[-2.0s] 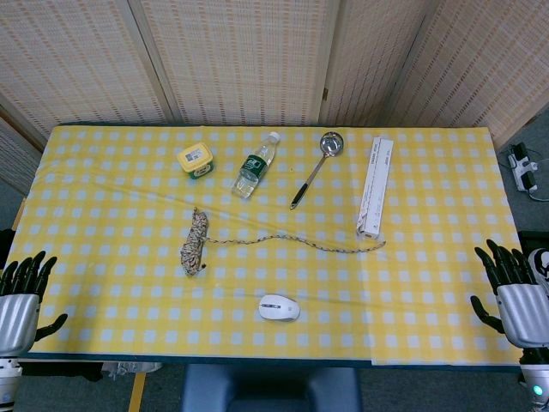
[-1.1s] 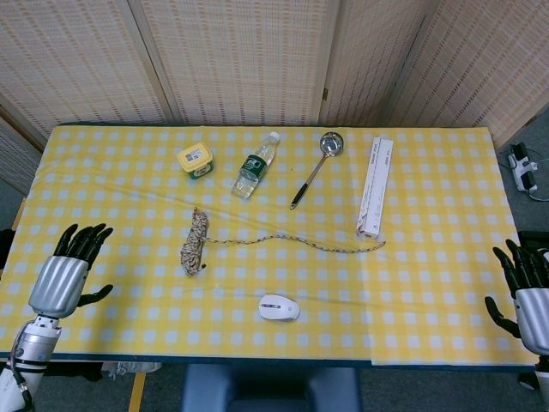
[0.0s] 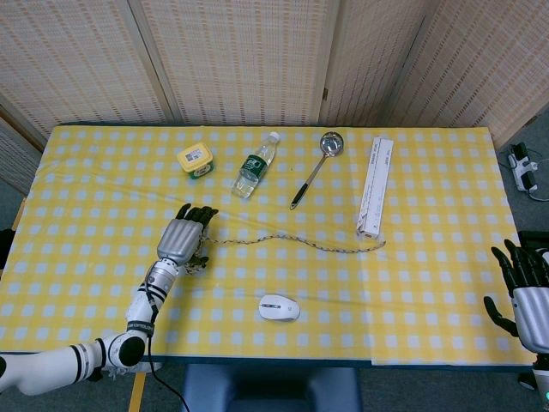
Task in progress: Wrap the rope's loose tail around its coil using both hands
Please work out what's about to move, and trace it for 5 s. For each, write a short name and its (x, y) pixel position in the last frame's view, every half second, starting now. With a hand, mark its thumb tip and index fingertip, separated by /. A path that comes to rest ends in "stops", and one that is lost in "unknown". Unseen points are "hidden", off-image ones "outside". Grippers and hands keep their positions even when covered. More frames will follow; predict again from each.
speckled coiled rope: (208, 242) (207, 239) (207, 241) (206, 241) (204, 242) (196, 253) (187, 258) (177, 259) stops
left robot hand: (208, 258)/(217, 211) (186, 256)/(190, 212) (182, 255)/(184, 230) (184, 254)/(188, 233) (182, 255)/(185, 239) (172, 265)/(177, 247) (161, 270)/(167, 251) (152, 271)/(156, 253) stops
right robot hand: (486, 298)/(492, 248) (484, 297)/(490, 247) (484, 298)/(491, 249) (486, 300)/(493, 251) (475, 299)/(479, 251) (432, 293)/(426, 254) (376, 275)/(366, 251) (335, 259)/(326, 246) (326, 258)/(317, 246) (321, 256)/(316, 249) (319, 255)/(316, 250)

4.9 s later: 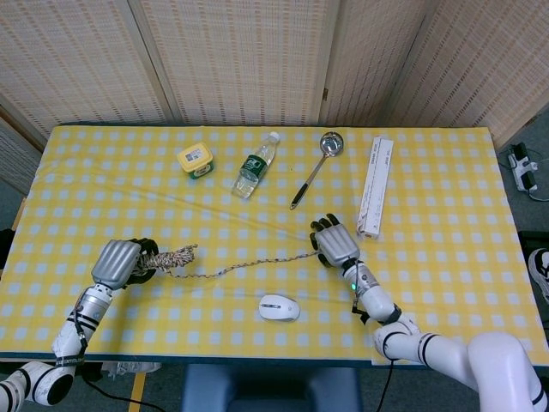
speckled coiled rope: (175, 260) (175, 261) (178, 258) (229, 266) (259, 264) (257, 248) (235, 223) (210, 203) (213, 209) (239, 244) (255, 269)
left robot hand: (153, 271)/(157, 255) (153, 272)/(156, 256) (156, 270)/(160, 253) (209, 276)/(215, 258) (244, 277)/(250, 257) (251, 261)/(252, 242) (232, 230)/(225, 214) (206, 215)/(198, 197) (206, 224)/(202, 203) (224, 261)/(229, 238) (241, 284)/(249, 260)
right robot hand: (319, 255)/(316, 250) (319, 255)/(317, 251) (319, 252)/(317, 248) (296, 241)/(294, 235) (280, 235)/(279, 228) (279, 255)/(277, 249) (301, 272)/(300, 266) (315, 270)/(313, 264) (313, 260)/(312, 255) (291, 236)/(291, 231) (274, 235)/(274, 229)

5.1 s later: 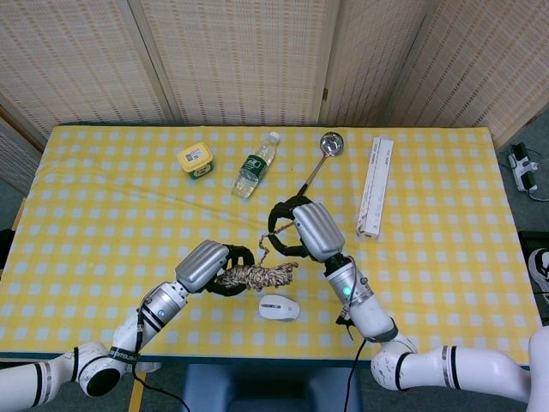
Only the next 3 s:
speckled coiled rope: (258, 273) (260, 272) (250, 251) (227, 218) (211, 211) (198, 218) (190, 222)
left robot hand: (244, 288)/(252, 264) (250, 286)/(256, 262) (244, 265)/(244, 247) (220, 230)/(216, 212) (203, 223)/(202, 204) (191, 230)/(190, 209) (184, 234)/(182, 214)
right robot hand: (271, 236)/(271, 230) (256, 258)/(255, 251) (260, 273)/(258, 267) (274, 276)/(272, 270) (281, 270)/(267, 251) (350, 262)/(341, 217) (428, 287)/(430, 239)

